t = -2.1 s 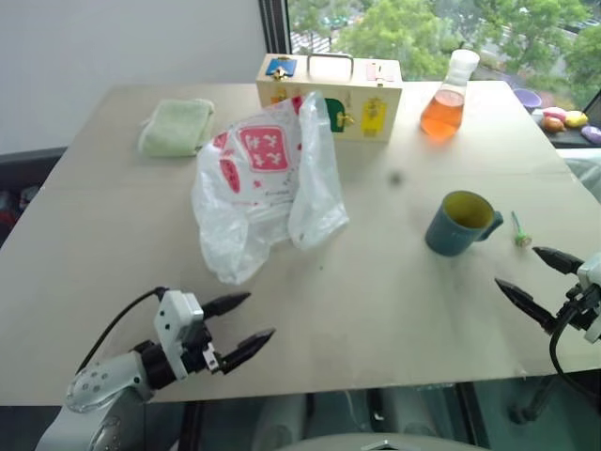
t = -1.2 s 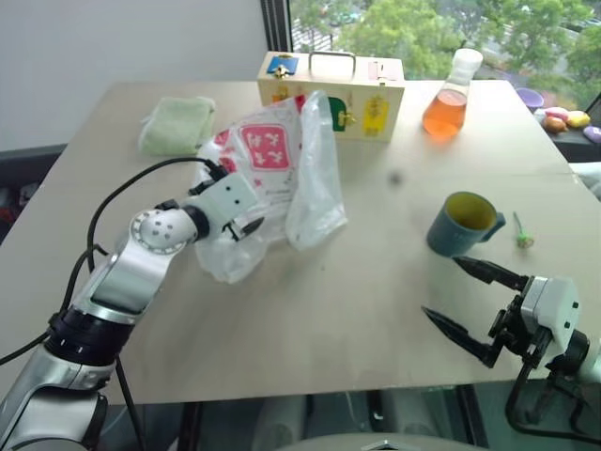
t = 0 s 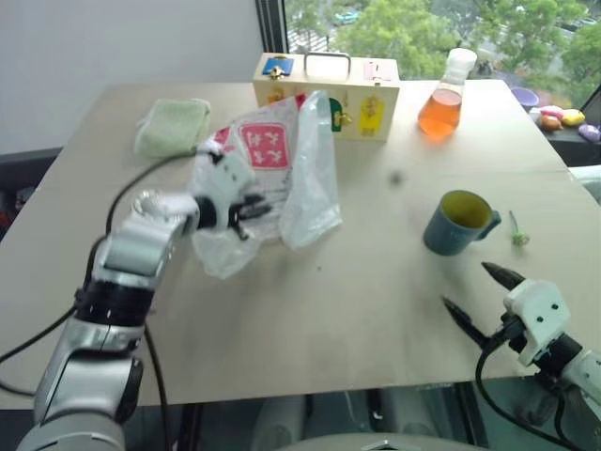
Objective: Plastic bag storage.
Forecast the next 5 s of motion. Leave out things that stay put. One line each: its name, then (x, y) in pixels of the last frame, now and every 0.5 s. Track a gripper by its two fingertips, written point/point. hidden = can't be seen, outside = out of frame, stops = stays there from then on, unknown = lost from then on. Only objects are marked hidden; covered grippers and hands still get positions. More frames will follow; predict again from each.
white plastic bag with red print: (266, 182) (273, 180) (275, 174) (271, 172) (279, 179) (284, 177) (293, 169) (310, 166) (338, 191) (324, 198) (360, 175)
blue mug with yellow interior: (462, 224) (462, 224) (462, 224) (462, 224) (462, 224) (399, 217) (320, 202) (370, 178) (341, 166) (330, 169) (359, 191)
left gripper: (264, 197)/(272, 208) (258, 213)/(265, 225) (270, 174)/(274, 182) (256, 99)/(259, 107) (267, 91)/(271, 99) (282, 82)/(285, 90) (302, 75)/(304, 82) (303, 98)/(306, 105) (336, 120)/(339, 127) (328, 126)/(331, 133) (313, 98)/(315, 104)
right gripper: (482, 262)/(441, 297) (452, 268)/(413, 323) (446, 250)/(406, 302) (457, 231)/(417, 272) (464, 220)/(448, 246) (410, 215)/(396, 230) (337, 197)/(321, 214) (368, 173)/(360, 185) (344, 165)/(333, 179) (347, 141)/(316, 165) (377, 123)/(339, 150)

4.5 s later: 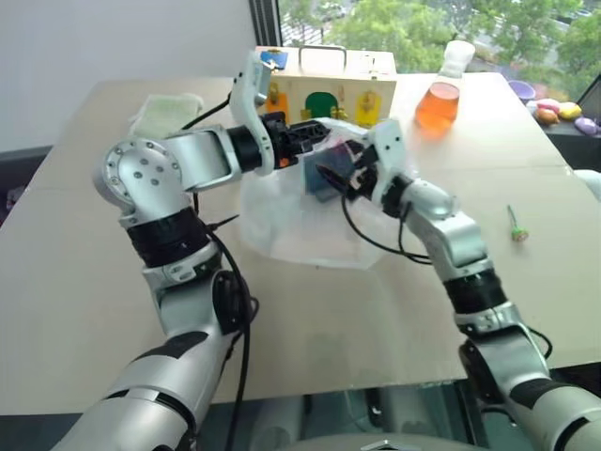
white plastic bag with red print: (324, 198) (360, 175) (387, 154) (378, 143) (369, 139) (367, 139) (362, 137) (358, 141) (357, 145) (359, 152) (359, 162)
blue mug with yellow interior: (330, 169) (359, 191) (377, 204) (350, 180) (342, 175) (343, 176) (337, 176) stops
small green flower with stem: (521, 233) hidden hidden (521, 233) (521, 233) (524, 233) (417, 207) (379, 143) (379, 171) stops
left gripper: (328, 126)/(331, 133) (313, 98)/(315, 104) (302, 77)/(304, 84) (311, 88)/(314, 95) (291, 84)/(295, 91) (285, 88)/(289, 94) (284, 91)/(286, 98) (283, 97)/(287, 104) (283, 98)/(286, 104) (300, 106)/(304, 113) (301, 129)/(306, 137)
right gripper: (347, 141)/(316, 165) (377, 123)/(339, 150) (406, 105)/(364, 139) (430, 87)/(392, 141) (549, 182)/(509, 196) (530, 223)/(516, 230) (420, 208)/(410, 220) (385, 139)/(370, 148) (415, 133)/(378, 164) (418, 148)/(389, 175) (411, 159)/(392, 181)

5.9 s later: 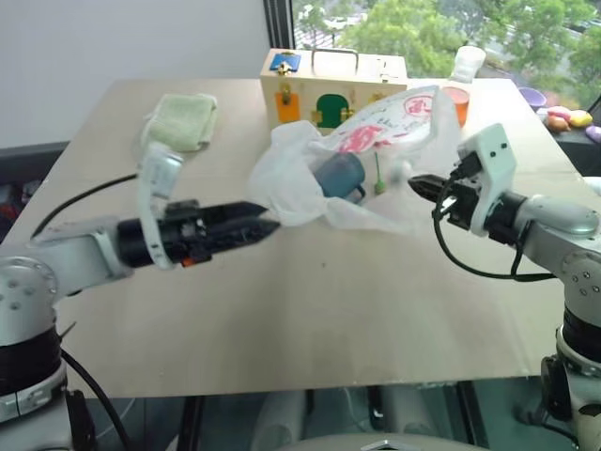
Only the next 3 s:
white plastic bag with red print: (359, 166) (356, 172) (352, 175) (353, 179) (349, 180) (347, 89) (376, 71)
blue mug with yellow interior: (338, 179) (336, 179) (337, 179) (338, 179) (339, 181) (318, 186) (339, 176)
left gripper: (268, 209)/(281, 225) (294, 183)/(305, 191) (293, 179)/(299, 182) (296, 175)/(301, 178) (300, 175)/(305, 179) (222, 0)/(226, 0) outside
right gripper: (416, 177)/(408, 180) (415, 175)/(403, 183) (410, 177)/(384, 195) (415, 182)/(408, 191) (416, 194)/(408, 202) outside outside

